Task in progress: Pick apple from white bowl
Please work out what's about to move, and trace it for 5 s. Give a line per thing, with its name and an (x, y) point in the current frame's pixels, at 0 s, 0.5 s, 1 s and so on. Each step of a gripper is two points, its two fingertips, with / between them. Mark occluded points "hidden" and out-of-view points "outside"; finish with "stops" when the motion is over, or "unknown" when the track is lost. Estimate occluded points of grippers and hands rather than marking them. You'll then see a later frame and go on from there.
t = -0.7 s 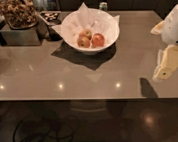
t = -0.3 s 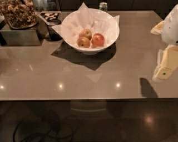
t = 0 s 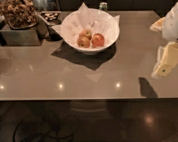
robot gripper with yellow fingers: (155, 77)/(151, 29) (140, 63)/(137, 20) (131, 55)/(130, 16) (127, 50)/(128, 14) (122, 45)/(125, 12) (119, 38)/(123, 11) (118, 33)/(120, 15) (114, 32)/(116, 19) (107, 37)/(108, 24) (101, 40)/(102, 28) (98, 43)/(98, 31)

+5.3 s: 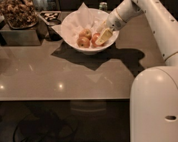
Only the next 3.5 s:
red apple: (98, 40) (97, 39) (97, 38) (98, 38) (98, 38) (101, 35) (103, 31) (105, 28)
robot gripper with yellow fingers: (97, 44)/(97, 31) (96, 46)/(97, 31) (95, 47)/(97, 31) (95, 46)/(97, 32) (95, 45)/(97, 32) (98, 42)/(100, 29) (100, 38)/(102, 25) (102, 36)/(104, 23)

